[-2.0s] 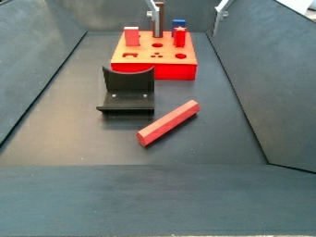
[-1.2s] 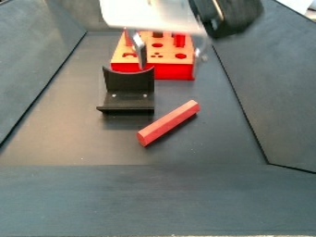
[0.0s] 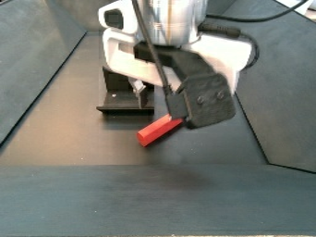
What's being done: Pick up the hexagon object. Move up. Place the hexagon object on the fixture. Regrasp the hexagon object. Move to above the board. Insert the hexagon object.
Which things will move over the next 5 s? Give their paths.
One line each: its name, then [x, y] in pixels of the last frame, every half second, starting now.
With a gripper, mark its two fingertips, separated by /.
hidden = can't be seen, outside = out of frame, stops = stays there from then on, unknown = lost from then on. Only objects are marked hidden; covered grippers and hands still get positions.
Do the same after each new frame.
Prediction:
red hexagonal peg: [168, 123] [168, 123] [168, 123] [171, 125] [173, 126] [184, 129] [184, 128] [184, 122] [185, 107] [187, 87] [192, 61]
gripper: [146, 106]/[185, 121] [149, 118]/[185, 134] [152, 123]/[186, 139] [164, 124]/[199, 140] [167, 125]/[201, 141] [176, 128]/[192, 135] [176, 127]/[192, 134] [176, 123]/[192, 129] [177, 107]/[194, 114] [178, 89]/[196, 97] [181, 66]/[201, 73]

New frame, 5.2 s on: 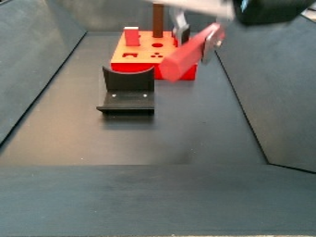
red hexagonal peg: [194, 50] [166, 36] [138, 22] [120, 16] [121, 21] [127, 22] [128, 29] [130, 59] [128, 76] stops
gripper: [182, 55]/[204, 62] [156, 35]/[178, 39] [130, 26]/[152, 28] [109, 23]/[131, 25] [112, 25]/[131, 26] [117, 22]/[137, 23] [119, 26]/[137, 26] [120, 57]/[137, 56] [120, 79]/[135, 79] [110, 79]/[144, 78] [105, 58]/[143, 57]

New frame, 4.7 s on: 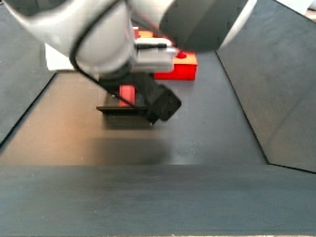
gripper: [108, 72]/[143, 71] [103, 46]/[142, 45] [99, 16]/[139, 13] outside outside outside outside outside outside [107, 22]/[147, 17] [110, 49]/[146, 46]

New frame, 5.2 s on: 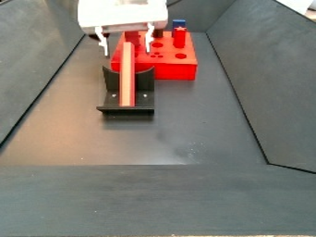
red hexagonal peg: [127, 75] [126, 62] [120, 36] [116, 7] hidden hidden hidden hidden hidden [188, 8] [182, 15]
gripper: [111, 57]/[146, 54] [117, 46]/[134, 45] [111, 17]/[130, 17] outside outside outside outside outside outside outside outside

